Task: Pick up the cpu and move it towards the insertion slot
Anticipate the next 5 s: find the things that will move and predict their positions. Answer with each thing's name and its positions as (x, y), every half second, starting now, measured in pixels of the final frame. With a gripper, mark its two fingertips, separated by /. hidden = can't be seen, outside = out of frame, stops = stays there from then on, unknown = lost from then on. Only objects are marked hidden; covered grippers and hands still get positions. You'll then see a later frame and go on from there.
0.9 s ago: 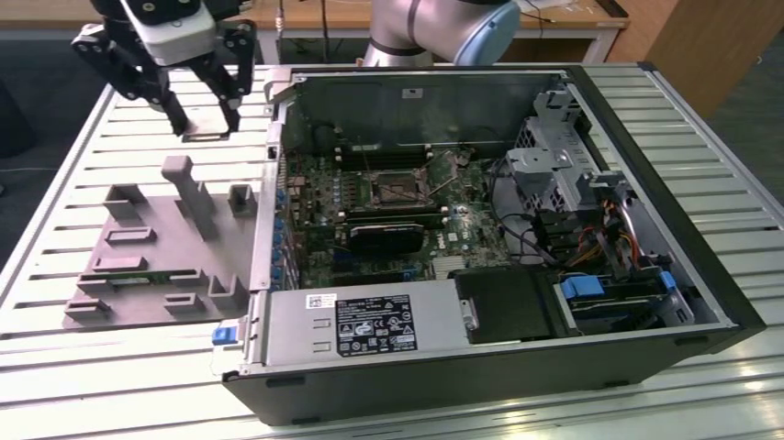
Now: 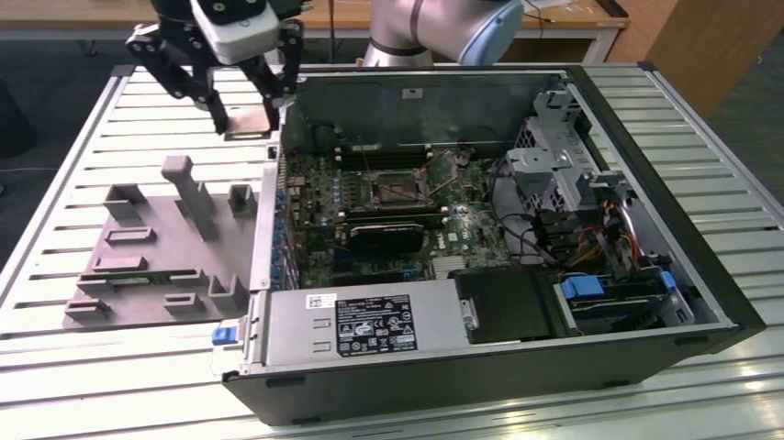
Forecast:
square silver CPU: (247, 123) (271, 122) (294, 121) (317, 120) (339, 119) (361, 119) (384, 118) (405, 117) (421, 116) (434, 116) (434, 114)
gripper: (287, 131)/(241, 132) (311, 130)/(265, 132) (333, 129)/(289, 131) (356, 129)/(312, 131) (378, 128)/(334, 130) (400, 128)/(357, 129) (422, 127)/(379, 129) (443, 127)/(401, 128) (461, 127)/(419, 128) (469, 127)/(427, 128) (471, 125)/(429, 126)

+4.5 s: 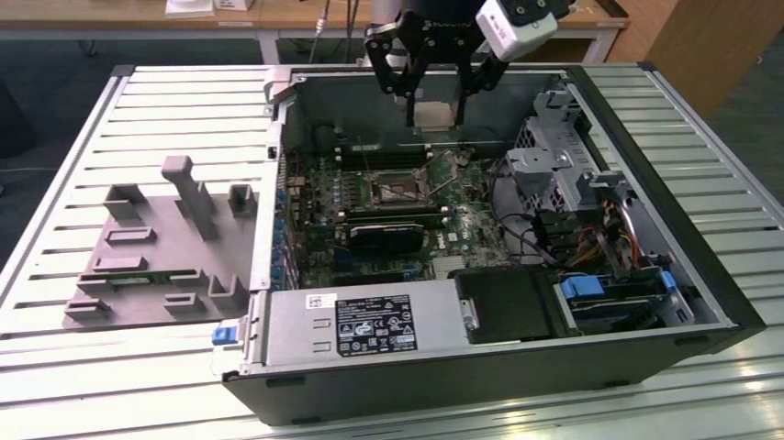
square silver CPU: (434, 116) (434, 114) (434, 112) (435, 111) (435, 109) (433, 106) (432, 103) (431, 100) (429, 98) (428, 94) (427, 91)
gripper: (469, 127)/(427, 128) (471, 125)/(429, 126) (470, 124)/(429, 124) (469, 121)/(428, 122) (467, 118)/(428, 119) (466, 115)/(426, 116) (464, 113)/(425, 113) (462, 110)/(424, 110) (461, 106)/(423, 106) (459, 102)/(422, 102) (458, 99)/(420, 99)

